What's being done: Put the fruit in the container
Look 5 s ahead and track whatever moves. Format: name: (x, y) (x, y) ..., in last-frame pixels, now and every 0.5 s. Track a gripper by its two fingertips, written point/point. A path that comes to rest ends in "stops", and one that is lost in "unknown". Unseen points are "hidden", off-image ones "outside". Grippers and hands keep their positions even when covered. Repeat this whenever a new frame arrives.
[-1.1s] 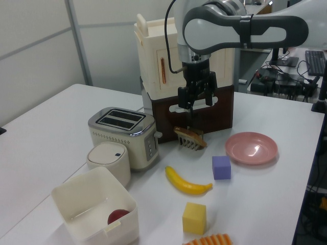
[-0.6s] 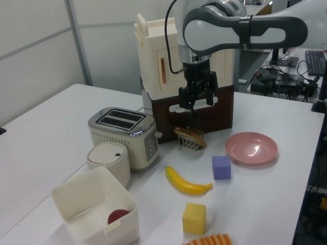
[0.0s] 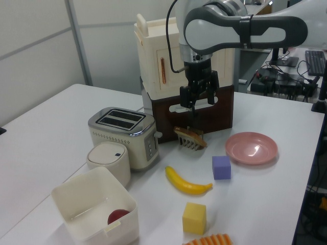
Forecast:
gripper: (211, 104)/(193, 116) (211, 104)/(193, 116) (211, 104)/(193, 117) (211, 105)/(193, 117) (211, 105)/(193, 117) (211, 105)/(193, 117) (211, 105)/(194, 117) (209, 108)/(192, 120) (211, 117)/(193, 127) (206, 133)/(189, 143) (203, 148)/(187, 158)

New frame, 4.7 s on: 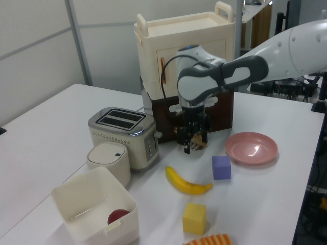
yellow banana: (186, 184) (186, 184) (186, 184) (186, 185) (188, 174) (174, 158) (148, 171) (121, 194) (97, 218) (93, 223) (92, 224)
gripper: (205, 142)/(189, 152) (200, 153)/(185, 164) (191, 169)/(174, 181) (188, 182)/(175, 192) (184, 177)/(178, 182) (173, 150)/(166, 154) (146, 166)/(136, 169) (118, 187)/(105, 189) (118, 176)/(91, 175) (129, 161)/(98, 164) (166, 139)/(144, 154)

